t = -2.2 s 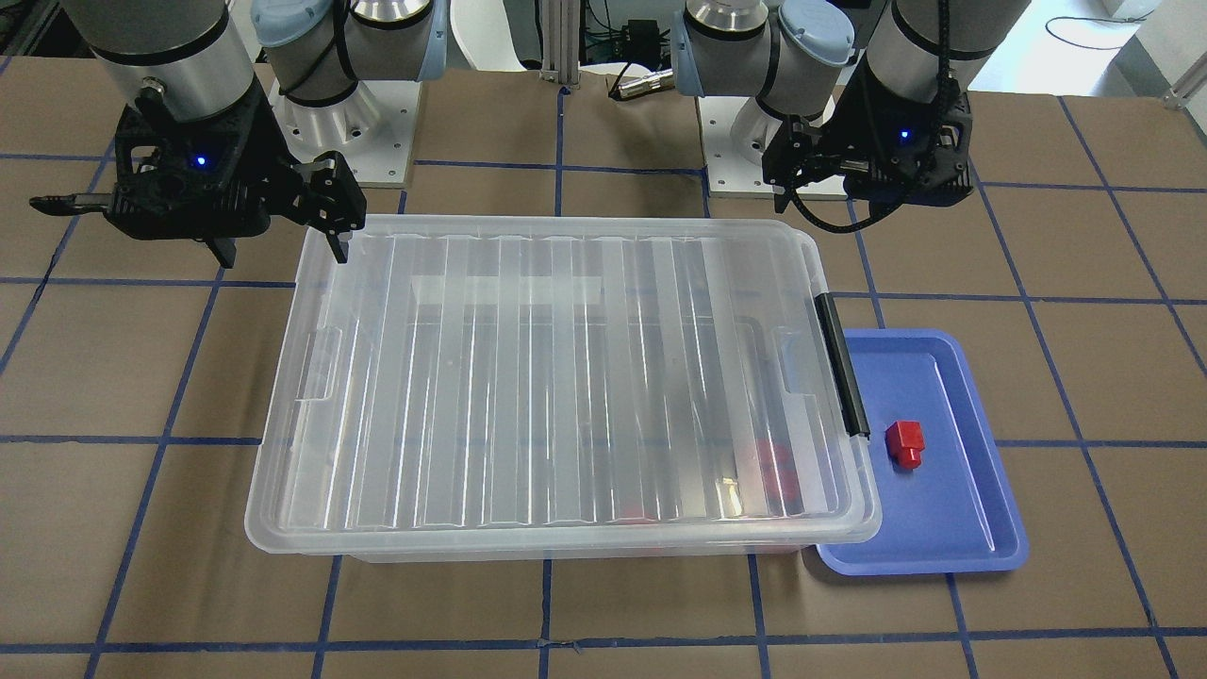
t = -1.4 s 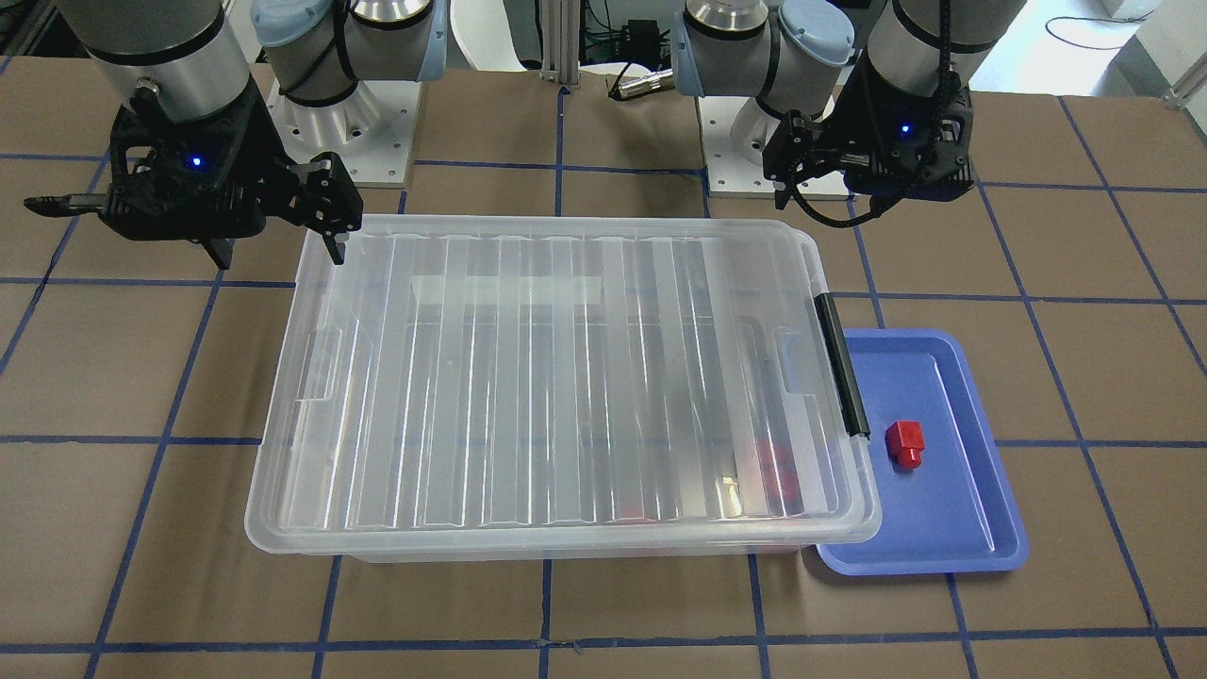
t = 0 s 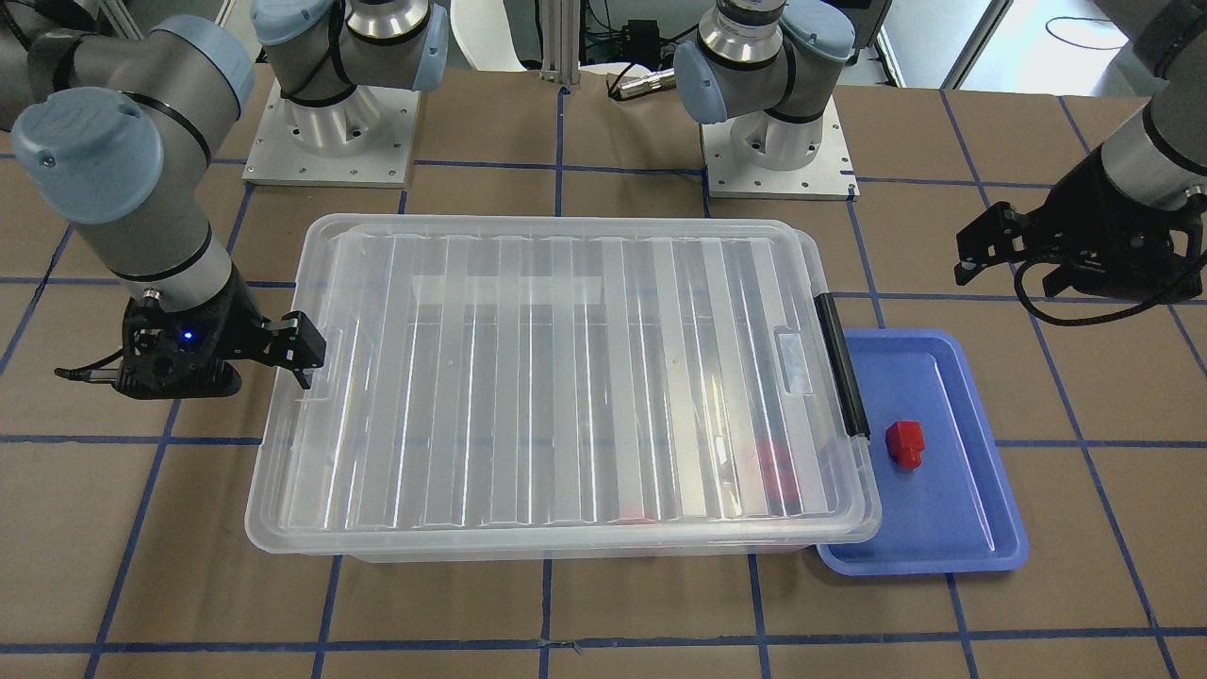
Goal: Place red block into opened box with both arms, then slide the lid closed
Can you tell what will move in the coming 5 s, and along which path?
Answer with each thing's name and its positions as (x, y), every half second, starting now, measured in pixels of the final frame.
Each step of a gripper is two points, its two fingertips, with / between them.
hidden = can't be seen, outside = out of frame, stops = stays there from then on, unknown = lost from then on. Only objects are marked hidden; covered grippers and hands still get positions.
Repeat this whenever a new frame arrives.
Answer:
clear plastic lid: (562, 373) (562, 373) (513, 373) (459, 372) (404, 372) (377, 370) (366, 369) stops
red block: (905, 443) (905, 443) (905, 443) (905, 443) (905, 443) (905, 443) (909, 446) (912, 443) (908, 424) (899, 407) (832, 402)
robot's left gripper: (1037, 290)/(956, 280) (1036, 326)/(964, 315) (1005, 392)/(939, 384) (975, 422)/(911, 420) (949, 434)/(888, 432) (935, 436)/(878, 434) (924, 440)/(884, 438) (932, 448)/(909, 447) (996, 441)/(967, 440) (889, 395)/(856, 396) (774, 371)/(744, 372)
robot's right gripper: (305, 381)/(218, 385) (301, 385)/(215, 389) (237, 391)/(150, 392) (188, 390)/(99, 390) (134, 385)/(43, 384) (101, 379)/(10, 379) (94, 378)/(3, 377) (80, 374)/outside (70, 365)/outside (33, 272)/outside (86, 229)/outside

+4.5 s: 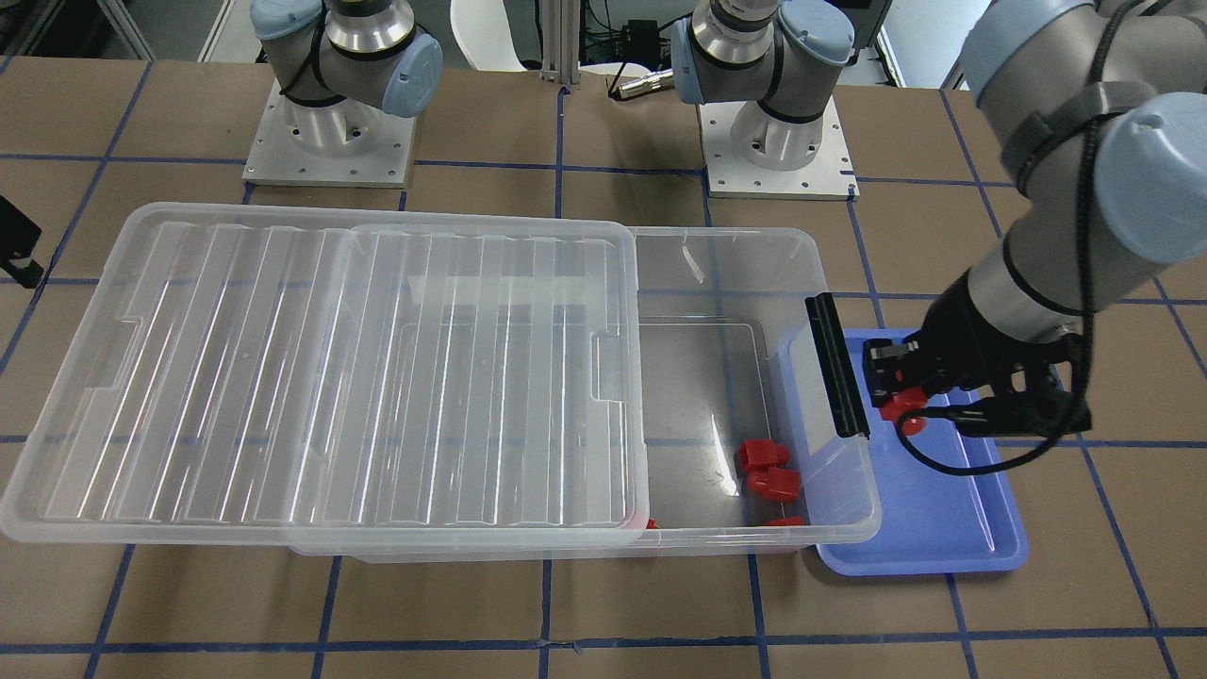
red block: (905, 407) (838, 403) (771, 398) (730, 407) (715, 428) (707, 439) stops
robot's left gripper: (906, 399)/(874, 400) (779, 371)/(748, 372) (744, 386)/(717, 388) (727, 408)/(702, 409) (719, 417)/(695, 418) (715, 428)/(690, 430) (733, 426)/(676, 429) (763, 405)/(692, 408) (820, 343)/(736, 348) (840, 261)/(751, 264) (849, 245)/(762, 246)
robot's right gripper: (34, 283)/outside (75, 229)/outside (209, 241)/(104, 236) (293, 260)/(190, 254) (296, 263)/(194, 257) (287, 265)/(183, 259) (284, 266)/(180, 259) (241, 267)/(133, 260) (68, 250)/outside outside (2, 288)/outside

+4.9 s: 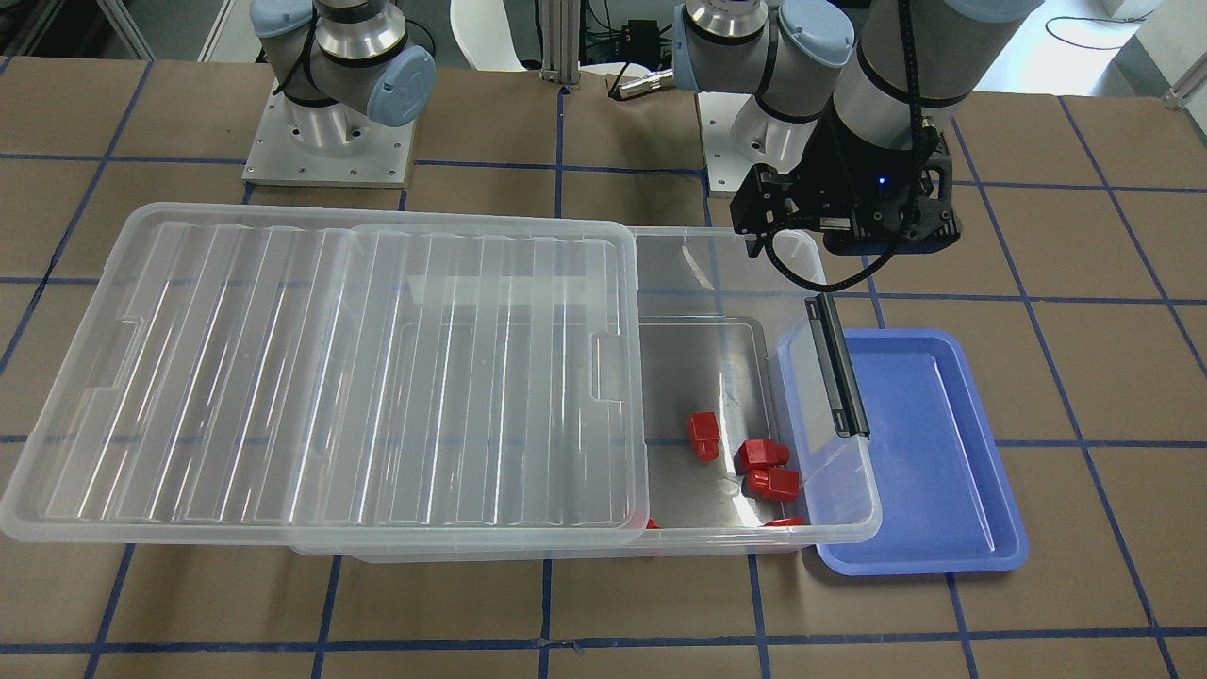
clear plastic lid: (356, 368) (356, 368) (356, 368) (397, 370) (449, 372) (502, 373) (554, 373) stops
robot's left gripper: (844, 247)/(756, 248) (870, 238)/(785, 240) (870, 237)/(785, 239) (870, 238)/(785, 240) (872, 239)/(787, 242) (871, 240)/(786, 242) (871, 240)/(787, 243) (876, 242)/(792, 245) (883, 243)/(799, 247) (879, 243)/(795, 247) (873, 242)/(789, 245)
robot's right gripper: outside (50, 327)/outside (67, 340)/outside (111, 352)/(24, 360) (179, 365)/(93, 371) (252, 372)/(167, 377) (268, 376)/(182, 382) (226, 363)/(130, 369) (199, 260)/(90, 265) (290, 238)/(185, 238) (315, 237)/(211, 237)

